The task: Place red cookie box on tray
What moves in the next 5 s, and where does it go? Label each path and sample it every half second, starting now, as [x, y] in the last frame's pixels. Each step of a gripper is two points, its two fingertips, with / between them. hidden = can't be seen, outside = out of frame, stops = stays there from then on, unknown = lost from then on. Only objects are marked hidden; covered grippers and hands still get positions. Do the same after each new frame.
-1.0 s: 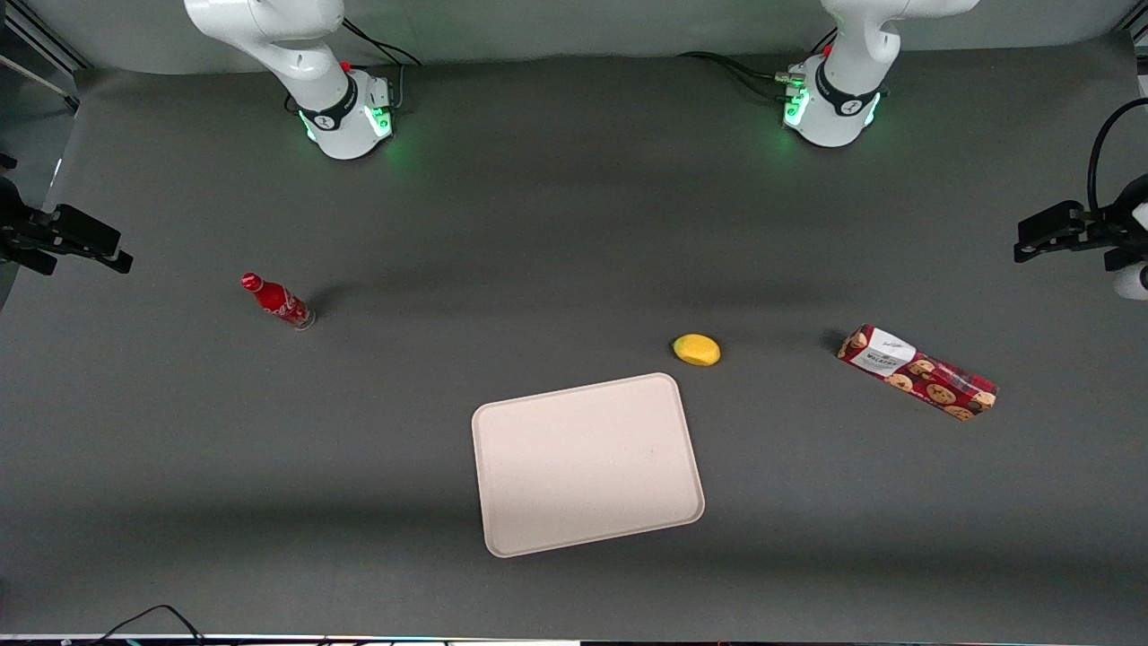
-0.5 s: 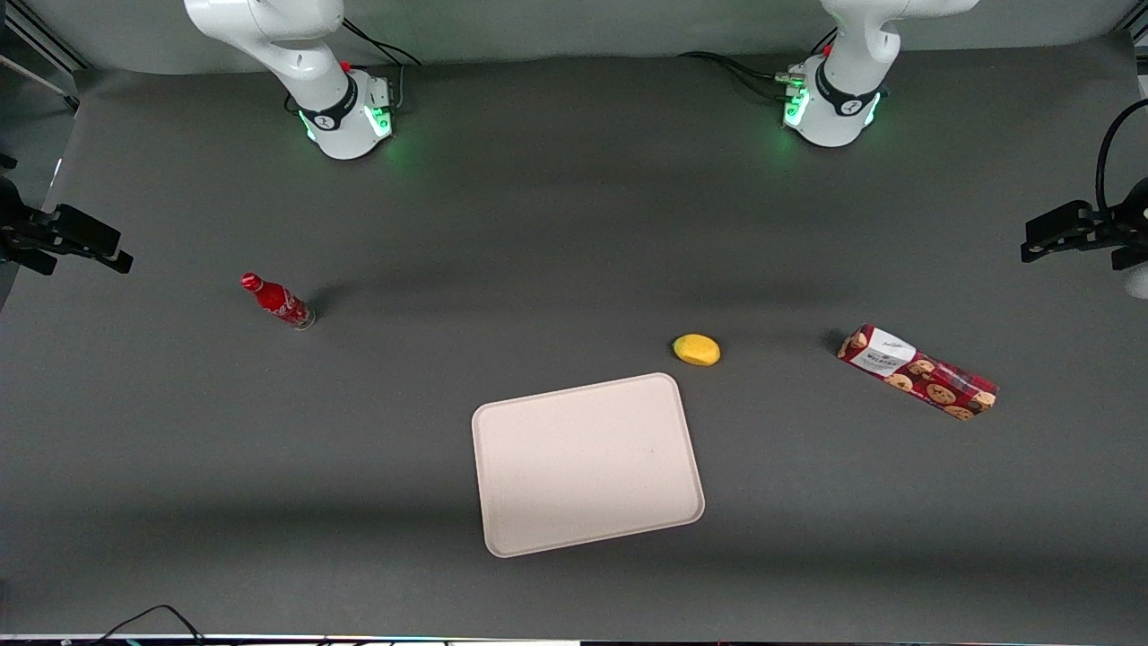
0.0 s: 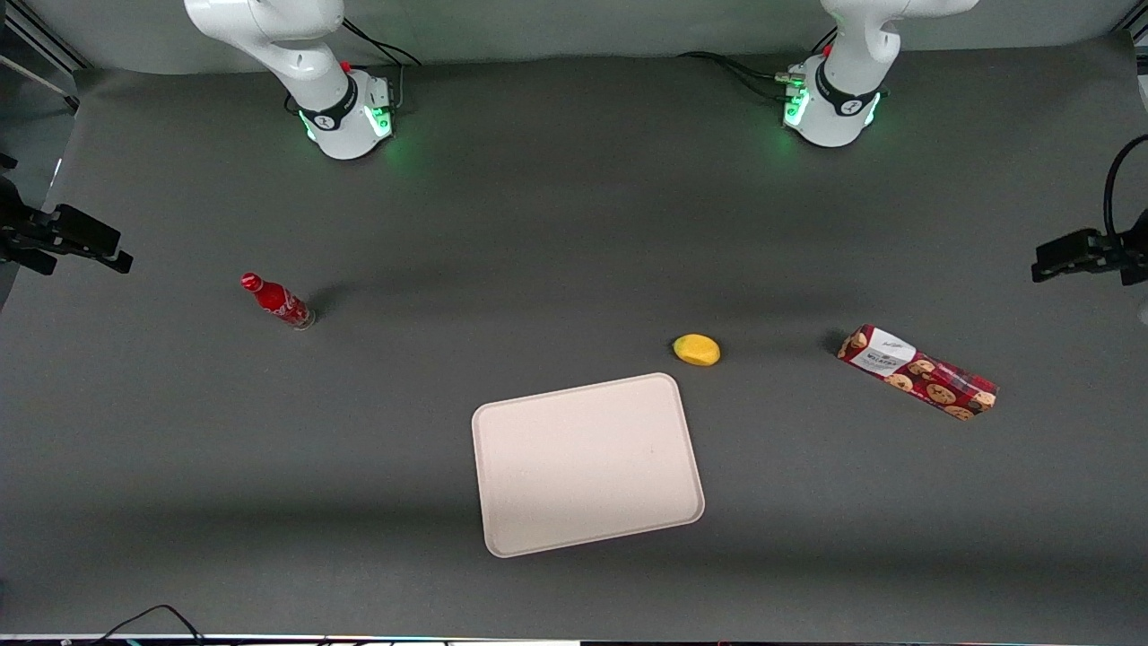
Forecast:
red cookie box: [917, 373] [917, 373] [917, 373] [917, 373] [918, 374] [928, 376] [879, 356] [806, 366] [745, 398] [719, 418] [692, 438]
gripper: [1033, 275]/[1116, 278] [1009, 355]/[1071, 330] [955, 392]/[999, 360] [920, 387]/[956, 358] [915, 382]/[926, 372] [934, 387]/[939, 383] [929, 366]/[936, 361] [791, 365]/[800, 363] [714, 422]/[722, 420] [689, 441]/[696, 440] [685, 453]/[692, 451]

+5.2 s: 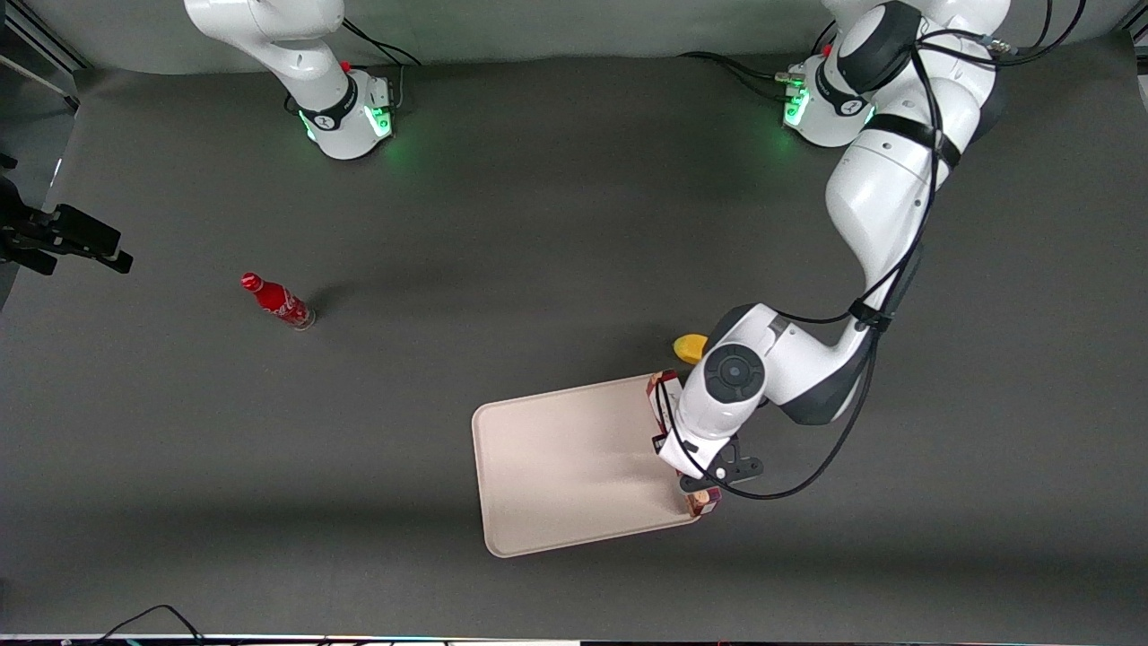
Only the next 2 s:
gripper: [681, 452]/[686, 450] [671, 461]/[710, 448] [723, 446]/[774, 419] [857, 356]/[928, 337] [990, 280]/[1071, 277]

